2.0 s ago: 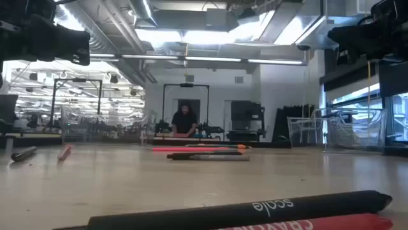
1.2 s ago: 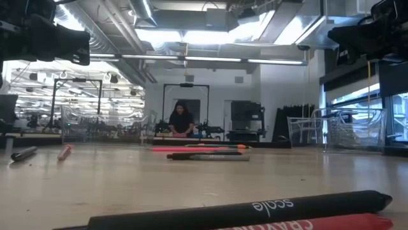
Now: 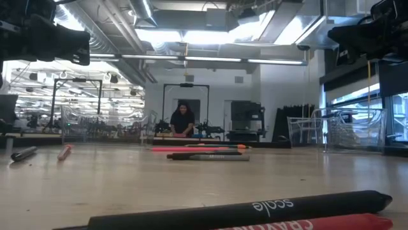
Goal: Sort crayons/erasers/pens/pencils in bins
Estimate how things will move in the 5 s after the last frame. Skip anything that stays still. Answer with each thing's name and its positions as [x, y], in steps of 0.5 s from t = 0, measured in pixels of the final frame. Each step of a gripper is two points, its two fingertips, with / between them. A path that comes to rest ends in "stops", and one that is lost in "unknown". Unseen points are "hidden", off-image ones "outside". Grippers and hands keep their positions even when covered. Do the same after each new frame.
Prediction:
robot's left gripper: [88, 37]/[88, 37] [93, 34]/[93, 34] outside [111, 38]/[111, 38] [96, 58]/[96, 58] [88, 65]/[88, 65] [75, 83]/[77, 82] [67, 103]/[76, 104] [59, 138]/[69, 139] [64, 140]/[74, 141] [65, 147]/[75, 146]
robot's right gripper: [330, 33]/[326, 35] [331, 20]/[328, 23] [330, 14]/[327, 18] [328, 27]/[326, 31] [311, 28]/[310, 32] [307, 19]/[306, 23] stops

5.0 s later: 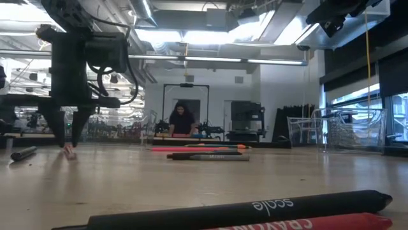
red pencil with orange eraser cap: [69, 153] [56, 153] [46, 153] [52, 149] [89, 118] [102, 91] [108, 68] [104, 84] [107, 105] [105, 119] [104, 121]
robot's left gripper: [65, 147]/[75, 146] [57, 153]/[67, 152] [60, 152]/[62, 152] [66, 149]/[66, 149] [107, 121]/[108, 121] [139, 64]/[140, 63] [135, 44]/[135, 44] [134, 74]/[134, 74] [137, 100]/[137, 101] [136, 117]/[136, 117] [134, 118]/[134, 119]
robot's right gripper: [307, 20]/[306, 23] [307, 20]/[306, 23] [307, 20]/[306, 23] [307, 20]/[306, 23] [307, 20]/[305, 23] [299, 13]/[298, 16] [279, 12]/[278, 15] [261, 28]/[262, 30] [260, 31]/[260, 34] stops

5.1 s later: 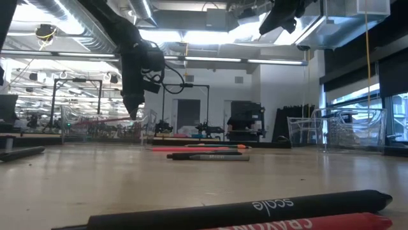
red pencil with orange eraser cap: [104, 121] [105, 142] stops
robot's left gripper: [133, 118]/[134, 119] [134, 115]/[134, 117] [142, 71]/[144, 71] [147, 44]/[149, 42] [147, 39]/[148, 37] stops
robot's right gripper: [260, 32]/[260, 34] [260, 32]/[260, 34] [260, 32]/[260, 34] [254, 56]/[252, 58] [246, 88]/[244, 89] [238, 125]/[232, 124] [235, 148]/[229, 145] [237, 152]/[232, 150] [240, 154]/[234, 152] [243, 154]/[240, 154] [240, 154]/[238, 154]

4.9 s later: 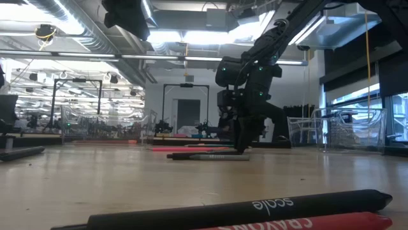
gray crayon: [223, 151] [223, 151] [224, 150] [228, 134] [232, 119] [244, 103] [287, 90] [315, 112] [325, 129] [320, 132] [316, 148]
robot's right gripper: [240, 154]/[239, 154] [242, 155]/[240, 154] [243, 156]/[241, 155] [242, 152]/[241, 152] [249, 142]/[248, 143] [255, 98]/[256, 99] [296, 85]/[297, 85] [327, 111]/[330, 111] [331, 131]/[334, 131] [323, 131]/[327, 131] [316, 128]/[324, 129]

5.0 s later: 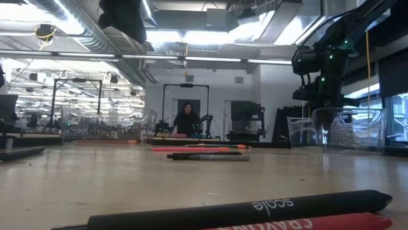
black pen: [21, 153] [21, 153] [21, 153] [21, 153] [21, 153] [29, 153] [23, 153] [18, 152] [31, 147] [43, 142] [77, 118]
robot's left gripper: [143, 42]/[145, 40] [97, 60]/[104, 58] [64, 76]/[73, 77] [38, 118]/[49, 120] [21, 138]/[32, 140] [28, 147]/[39, 148] [27, 147]/[38, 148] [25, 154]/[37, 155] [31, 155]/[33, 155] [52, 149]/[55, 150] [104, 118]/[106, 117]
robot's right gripper: [316, 128]/[324, 129] [291, 92]/[295, 96] [269, 40]/[266, 46] [263, 18]/[259, 25] [253, 29]/[249, 36] stops

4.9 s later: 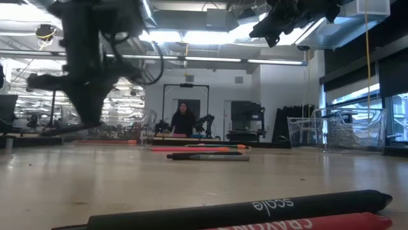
black pen: [72, 129] [91, 77] [85, 40] hidden hidden hidden hidden hidden hidden hidden hidden
robot's left gripper: [93, 126]/[95, 126] [113, 71]/[114, 71] [97, 27]/[97, 27] outside outside outside outside outside [25, 18]/[31, 13] [64, 19]/[69, 14] [67, 19]/[72, 14]
robot's right gripper: [253, 29]/[249, 35] [253, 29]/[250, 36] [253, 30]/[250, 36] [254, 29]/[250, 35] [270, 9]/[261, 17] outside/[266, 9] outside/[266, 9] [272, 2]/[263, 12] [264, 41]/[259, 48] [239, 96]/[235, 98] [223, 134]/[220, 134]

